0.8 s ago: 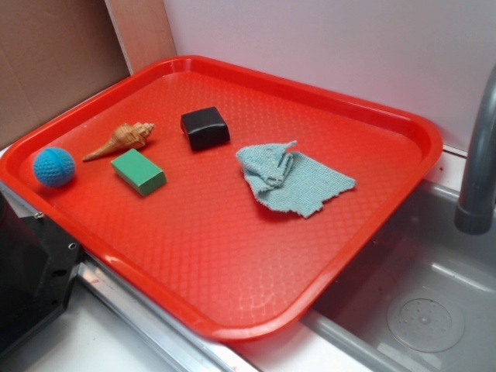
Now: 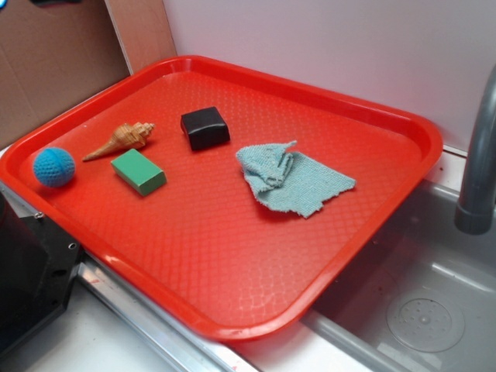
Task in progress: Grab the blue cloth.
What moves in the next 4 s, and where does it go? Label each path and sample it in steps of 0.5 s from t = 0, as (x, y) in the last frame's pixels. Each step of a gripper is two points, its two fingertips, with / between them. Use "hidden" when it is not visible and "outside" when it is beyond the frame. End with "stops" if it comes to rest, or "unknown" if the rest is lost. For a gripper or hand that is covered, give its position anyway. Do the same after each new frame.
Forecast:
light blue cloth: (293, 179) (293, 179) (293, 179) (293, 179) (301, 181) (306, 182) (261, 150) (204, 110) (147, 70)
robot's right gripper: (3, 14)/(67, 7) (92, 66)/(168, 35) (190, 127)/(257, 95) (242, 175)/(301, 148) (267, 196)/(324, 173) (282, 193)/(321, 177) (280, 191)/(303, 183) (258, 158)/(277, 157) (173, 74)/(191, 75)

